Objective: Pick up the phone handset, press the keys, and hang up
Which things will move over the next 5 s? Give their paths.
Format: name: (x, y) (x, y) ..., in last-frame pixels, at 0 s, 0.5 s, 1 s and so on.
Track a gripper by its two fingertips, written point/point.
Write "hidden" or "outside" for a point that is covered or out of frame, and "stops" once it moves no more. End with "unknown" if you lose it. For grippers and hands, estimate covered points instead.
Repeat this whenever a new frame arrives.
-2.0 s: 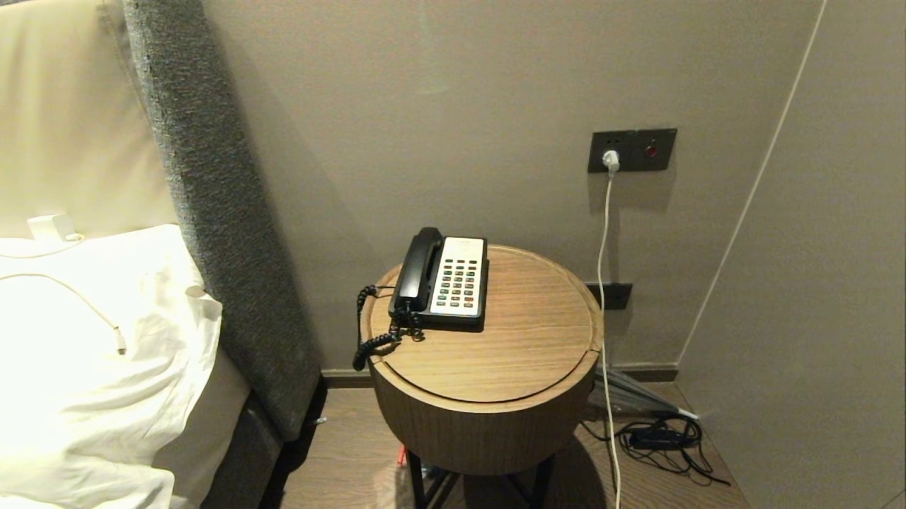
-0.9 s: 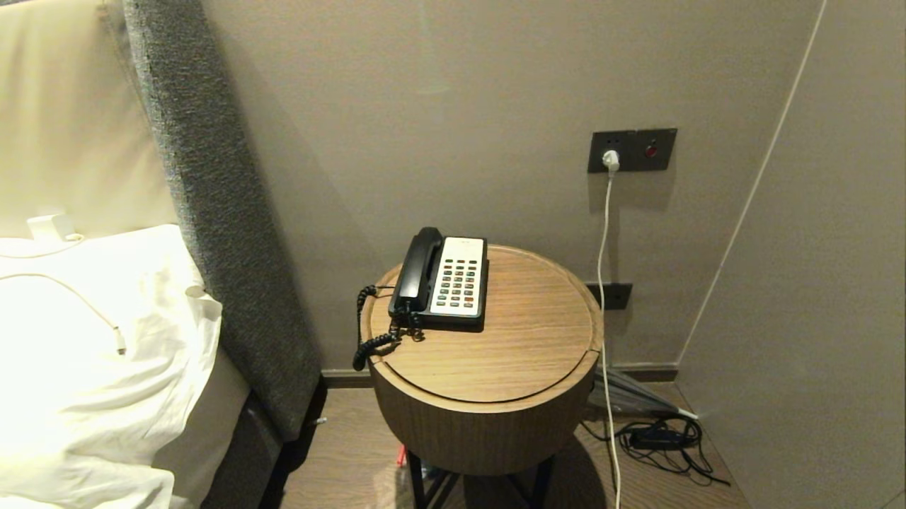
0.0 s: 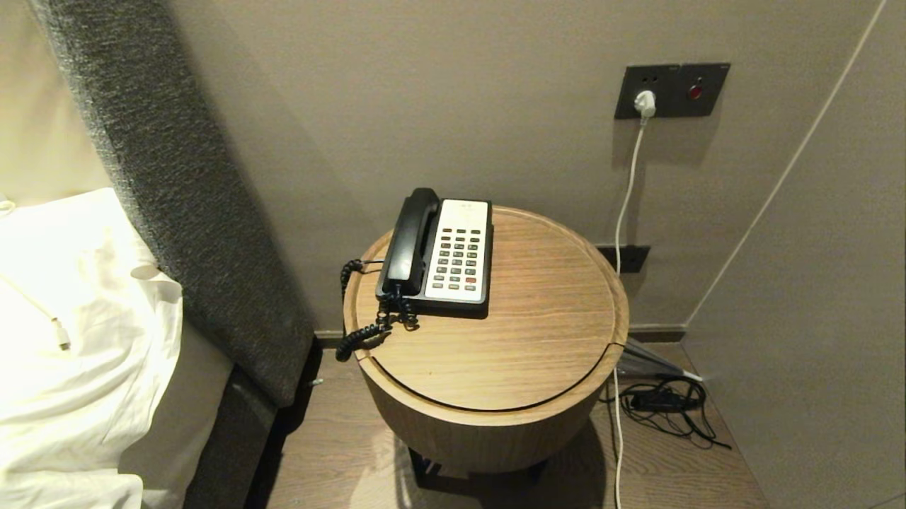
black phone handset: (409, 240) (404, 225) (395, 208) (388, 197) (384, 191) (384, 191) (384, 191) (384, 191) (384, 191) (384, 186) (384, 178)
robot's left gripper: outside outside outside outside outside outside outside (158, 74)/(162, 73) (305, 126)/(309, 126) (326, 133)/(330, 134) (324, 134)/(328, 134)

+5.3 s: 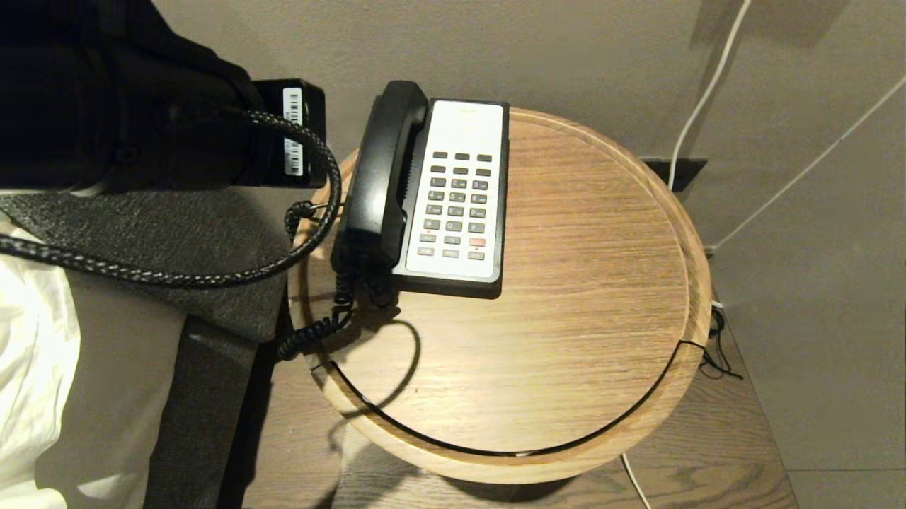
robot's left gripper: (321, 148)/(325, 148) (311, 159)/(316, 159) (310, 149)/(314, 149) (312, 164)/(317, 165) (291, 133)/(362, 139) (317, 128)/(422, 136) (339, 148)/(452, 168) (321, 134)/(437, 164) (323, 135)/(435, 159) (341, 168)/(447, 175) (319, 153)/(416, 174)

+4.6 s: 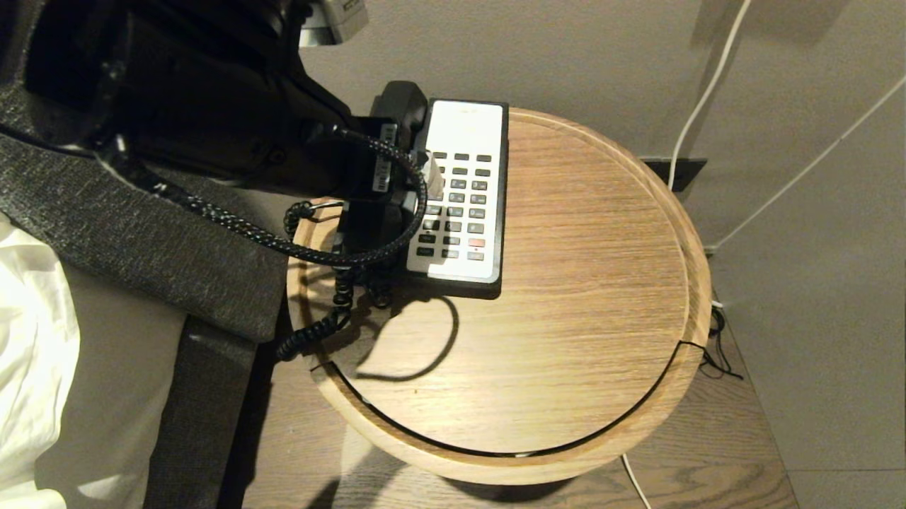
black phone handset: (384, 174) (384, 174) (384, 174) (384, 174) (383, 173) (383, 171) (364, 159) (327, 140) (290, 121) (180, 114) (81, 102)
robot's left gripper: (336, 173)/(439, 183) (318, 149)/(416, 169) (316, 165)/(415, 178) (327, 166)/(425, 177) (353, 167)/(404, 173) (365, 169)/(403, 174) (356, 155)/(395, 159) (332, 130)/(373, 131) (287, 106)/(332, 98) (181, 101)/(222, 71) (8, 113)/(13, 45)

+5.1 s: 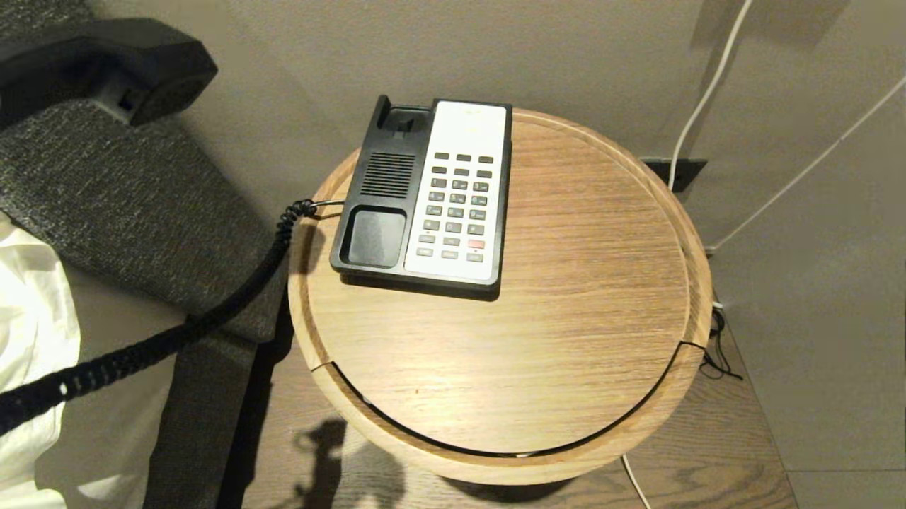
black phone handset: (57, 99) (13, 111) (4, 70) (5, 60) (8, 59) hidden hidden hidden hidden hidden hidden
robot's right gripper: outside outside outside outside outside outside (830, 214)/(831, 215) (723, 202)/(724, 202) (593, 186)/(594, 186) (519, 159)/(521, 159) (493, 181)/(496, 181)

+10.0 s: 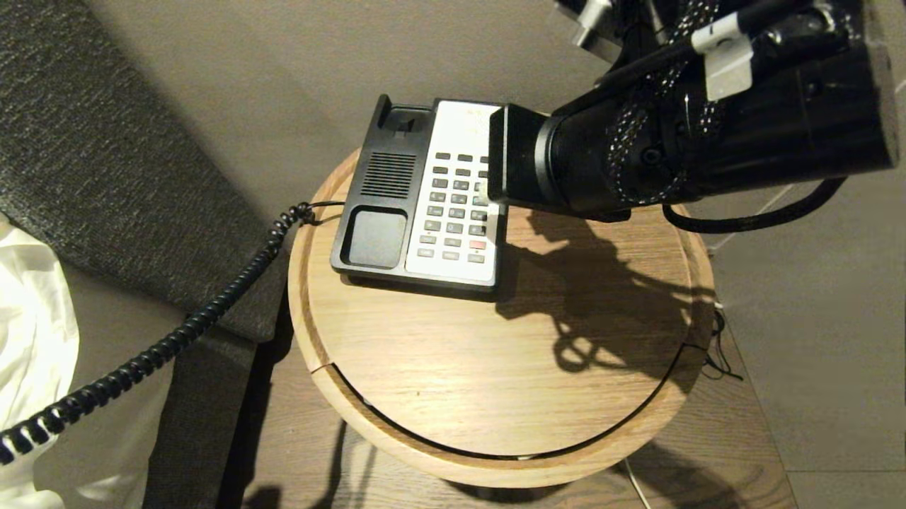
robot's right gripper: (484, 193)/(486, 193) (479, 204)/(481, 205) (477, 212)/(479, 212) (480, 212)/(483, 212) (480, 216)/(482, 216) (491, 200)/(493, 200) (501, 221)/(503, 221) (478, 252)/(481, 252) (472, 255)/(475, 255) (472, 258)/(475, 258) (485, 241)/(488, 241)

